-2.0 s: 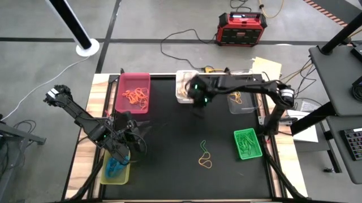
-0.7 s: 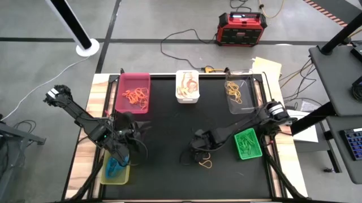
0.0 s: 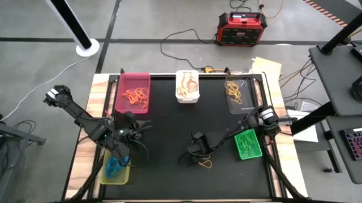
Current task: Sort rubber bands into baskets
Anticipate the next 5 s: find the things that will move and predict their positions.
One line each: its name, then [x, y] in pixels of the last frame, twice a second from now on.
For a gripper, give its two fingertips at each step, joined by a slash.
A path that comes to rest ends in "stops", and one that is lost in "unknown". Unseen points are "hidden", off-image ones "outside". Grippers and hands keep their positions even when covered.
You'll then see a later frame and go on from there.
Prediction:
left gripper: [152, 121]/[153, 126] [152, 118]/[153, 123] [154, 120]/[156, 125] [154, 122]/[156, 127] [155, 124]/[156, 129] [157, 126]/[158, 132] stops
right gripper: [201, 148]/[204, 144] [202, 147]/[203, 145] [227, 139]/[228, 138] [237, 142]/[238, 139] [237, 146]/[240, 141] [212, 156]/[214, 151] [203, 160]/[204, 156] [201, 160]/[202, 157] [199, 159]/[200, 156] [198, 159]/[199, 154] [198, 161]/[199, 157]

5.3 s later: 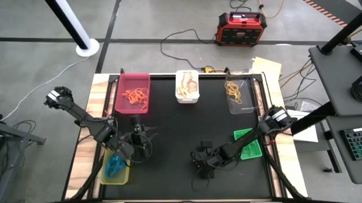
left gripper: [158, 127]/[158, 133] [157, 125]/[158, 131] [156, 122]/[157, 128] [155, 119]/[157, 124] [146, 117]/[149, 122] [135, 111]/[137, 117] [134, 106]/[134, 112] [139, 105]/[140, 110] [138, 103]/[140, 106] [135, 99]/[137, 103] [135, 99]/[137, 103]
right gripper: [198, 161]/[199, 159] [205, 147]/[206, 144] [217, 123]/[219, 120] [230, 99]/[233, 95] [218, 97]/[220, 91] [215, 104]/[217, 100] [226, 111]/[227, 108] [231, 115]/[232, 112] [232, 117]/[232, 115] stops

